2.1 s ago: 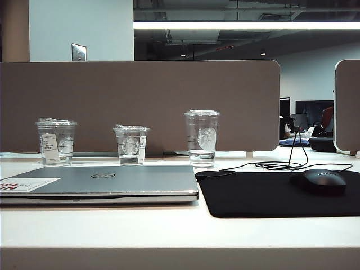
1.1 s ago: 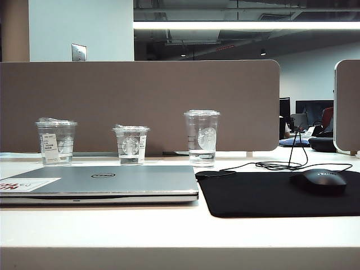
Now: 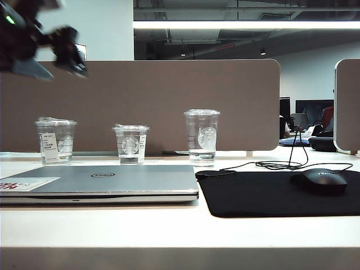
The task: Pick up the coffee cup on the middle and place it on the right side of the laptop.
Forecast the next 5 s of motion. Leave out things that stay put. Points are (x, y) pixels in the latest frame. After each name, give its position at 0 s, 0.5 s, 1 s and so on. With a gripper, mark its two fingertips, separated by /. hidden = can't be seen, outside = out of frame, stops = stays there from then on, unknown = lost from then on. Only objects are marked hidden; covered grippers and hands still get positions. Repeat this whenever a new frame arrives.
clear plastic lidded coffee cup: (131, 145) (131, 145) (131, 145) (132, 145) (132, 145) (132, 145) (136, 127) (150, 80) (208, 77) (239, 122) (257, 154)
robot's left gripper: (52, 76)/(88, 74) (91, 128)/(122, 127) (111, 136)/(139, 134) (120, 139)/(146, 139) (121, 143)/(145, 142) (123, 142)/(142, 142) (123, 113)/(142, 112) (141, 82)/(158, 76) (211, 79)/(233, 67) (225, 132)/(251, 127) (241, 153)/(281, 146)
robot's right gripper: outside (282, 14)/(282, 14) (278, 31)/(278, 31) (278, 35)/(278, 35) (276, 45)/(276, 45) (276, 46)/(276, 46) (277, 43)/(277, 43) (286, 12)/(286, 12) outside outside outside

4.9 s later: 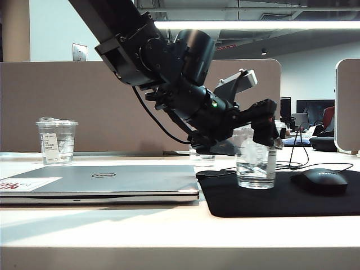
robot's left gripper: (240, 151)/(280, 144) (233, 160)/(275, 154) (198, 135)/(241, 123) (152, 6)/(154, 5) outside outside outside (3, 99)/(5, 98) outside outside outside

